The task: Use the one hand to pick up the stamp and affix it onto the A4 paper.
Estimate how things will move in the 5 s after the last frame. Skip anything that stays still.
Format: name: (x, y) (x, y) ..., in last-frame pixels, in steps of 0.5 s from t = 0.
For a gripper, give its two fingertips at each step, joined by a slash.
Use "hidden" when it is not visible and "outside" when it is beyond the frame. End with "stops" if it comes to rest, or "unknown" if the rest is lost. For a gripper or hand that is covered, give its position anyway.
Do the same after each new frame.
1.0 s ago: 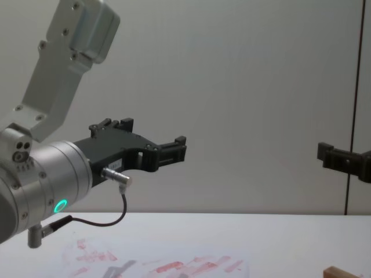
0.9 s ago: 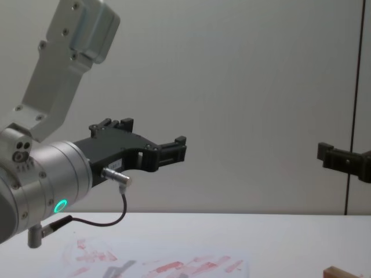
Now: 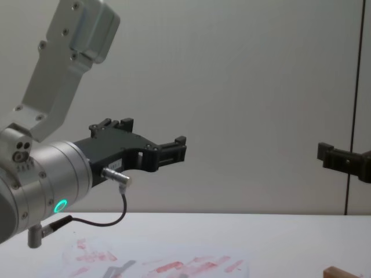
wooden stamp: (341, 276) (341, 276) (341, 276) (341, 276) (341, 276) (341, 276) (341, 276) (340, 276) (326, 264) (272, 215) (226, 233)
right gripper: (321, 151)/(370, 133) (332, 172)/(370, 155) (344, 193)/(370, 177) (347, 258)/(370, 242) (328, 277)/(370, 262) (319, 277)/(362, 266) (322, 277)/(350, 273) (326, 277)/(342, 277) (309, 268)/(327, 264) (255, 217)/(272, 211) (212, 237)/(228, 230)

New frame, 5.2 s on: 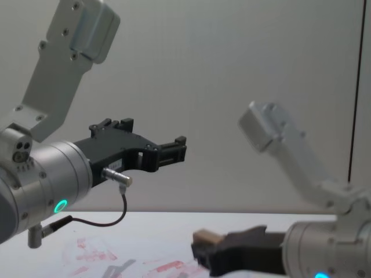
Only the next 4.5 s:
wooden stamp: (208, 244) (201, 276) (199, 277) (214, 245) (259, 213) (302, 230) (317, 251) (332, 273) (331, 277) (327, 277)
right gripper: (195, 249)/(211, 242) (189, 277)/(205, 277) (188, 277)/(204, 277) (200, 252)/(216, 245) (245, 218)/(261, 213) (288, 235)/(304, 230) (304, 254)/(320, 252) (320, 274)/(337, 274) (315, 277)/(345, 277) (307, 277)/(350, 277)

